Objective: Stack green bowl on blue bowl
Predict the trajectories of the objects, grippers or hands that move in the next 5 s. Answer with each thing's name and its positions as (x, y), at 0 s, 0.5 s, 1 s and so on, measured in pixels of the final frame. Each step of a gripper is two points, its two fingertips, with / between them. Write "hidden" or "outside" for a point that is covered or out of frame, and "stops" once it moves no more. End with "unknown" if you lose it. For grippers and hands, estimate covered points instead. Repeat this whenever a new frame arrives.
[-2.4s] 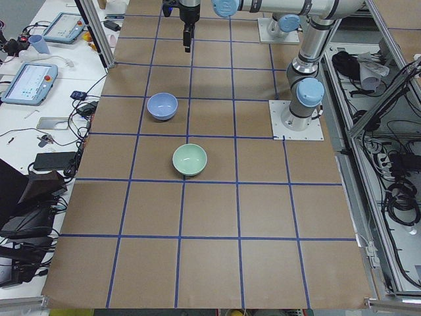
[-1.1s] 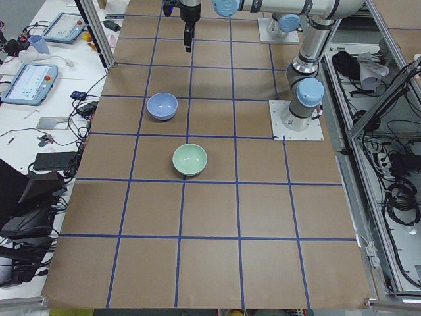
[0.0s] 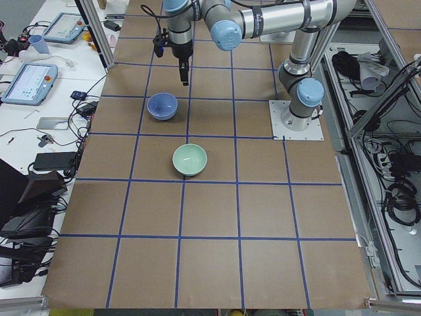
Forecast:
green bowl: (189, 160) (189, 160) (189, 160) (189, 160) (189, 160) (189, 160) (189, 160) (190, 160) (189, 153) (187, 140) (176, 120)
robot's left gripper: (186, 85)/(186, 70) (187, 115)/(188, 97) (189, 149)/(192, 130) (187, 170)/(191, 152) (187, 181)/(190, 162) (188, 183)/(190, 165) (189, 181)/(191, 168) (190, 175)/(190, 174) (190, 173)/(190, 171) (186, 156)/(186, 154) (175, 130)/(176, 129)

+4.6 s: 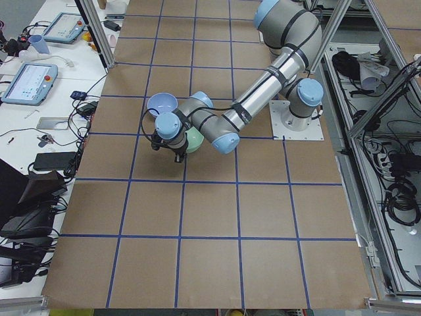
green bowl: (186, 138) (175, 117) (164, 95) (161, 93) (161, 95) (161, 97) (160, 98) (161, 102) stops
robot's left gripper: (184, 152)/(185, 151) (174, 127)/(174, 126) (162, 108)/(162, 107) (158, 106)/(158, 105) (160, 108)/(160, 107) (162, 112)/(162, 110) (161, 113)/(161, 112) (161, 116)/(161, 109) (160, 113)/(161, 98) (166, 89)/(170, 75) (182, 67)/(186, 53)

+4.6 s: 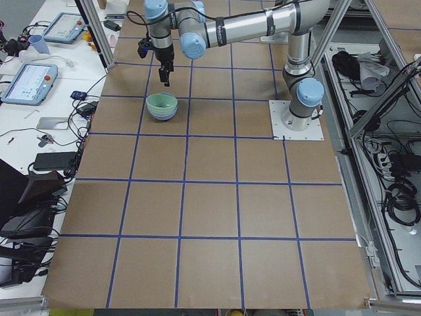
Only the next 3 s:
robot's left gripper: (168, 86)/(172, 72) (184, 64)/(188, 50) (194, 50)/(197, 37) (199, 42)/(204, 29) (193, 47)/(200, 35) (189, 50)/(193, 37) (190, 51)/(193, 38)

